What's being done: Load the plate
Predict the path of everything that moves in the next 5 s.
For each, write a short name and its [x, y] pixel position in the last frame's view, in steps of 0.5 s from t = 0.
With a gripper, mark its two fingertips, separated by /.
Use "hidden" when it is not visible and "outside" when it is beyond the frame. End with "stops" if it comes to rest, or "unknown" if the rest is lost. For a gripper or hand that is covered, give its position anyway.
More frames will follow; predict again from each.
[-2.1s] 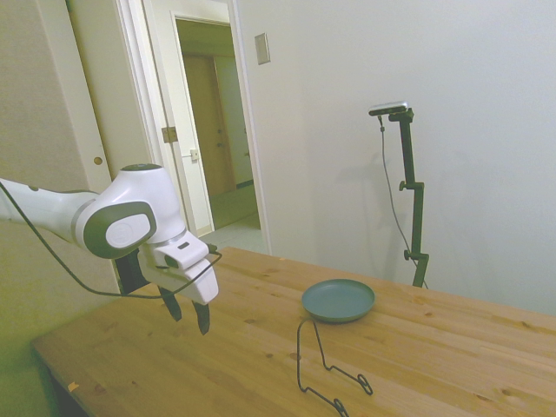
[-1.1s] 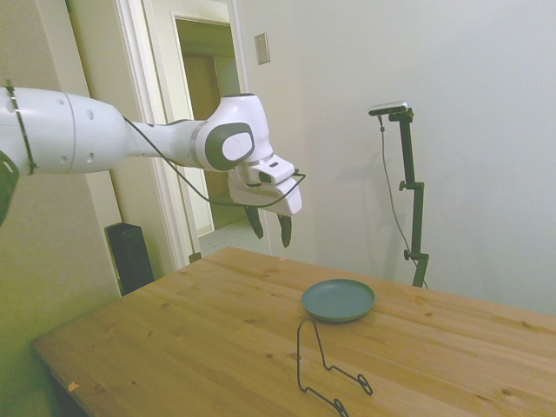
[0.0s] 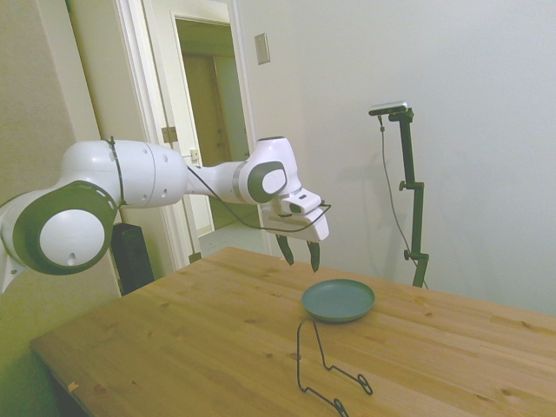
gripper: [314, 267]/[292, 261] [319, 283]/[297, 277] [318, 289]/[296, 283] [315, 291]/[294, 286] [316, 291]/[296, 286] [319, 292]/[299, 288] [318, 292]/[299, 289] [319, 294]/[302, 290] [316, 294]/[309, 292] [314, 291]/[314, 291] [312, 284]/[312, 284]

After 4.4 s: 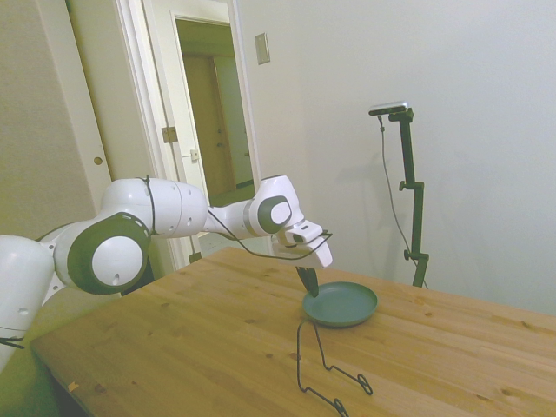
teal plate: [340, 304] [340, 303] [323, 282] [319, 268] [315, 254] [313, 249] [318, 259] [325, 277] [328, 297] [324, 310] [322, 315]
gripper: [315, 291]/[313, 291] [313, 286]/[313, 286] [300, 258]/[300, 258] [284, 231]/[284, 231] [284, 219]/[284, 219] [283, 212]/[283, 212] [289, 222]/[289, 222] [299, 240]/[299, 240] [300, 260]/[300, 260] [291, 269]/[291, 269] [291, 276]/[291, 276]

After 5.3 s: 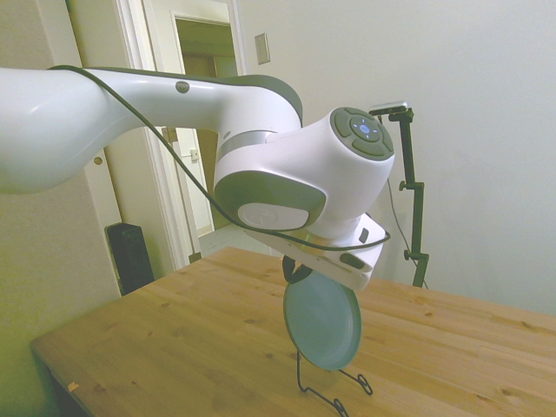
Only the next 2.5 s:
teal plate: [322, 318] [322, 330] [322, 343] [322, 351] [324, 355] [323, 357]
gripper: [291, 278]/[291, 278] [288, 293]/[288, 293] [288, 301]/[288, 301] [290, 307]/[290, 307] [289, 312]/[289, 312] [293, 317]/[282, 311]

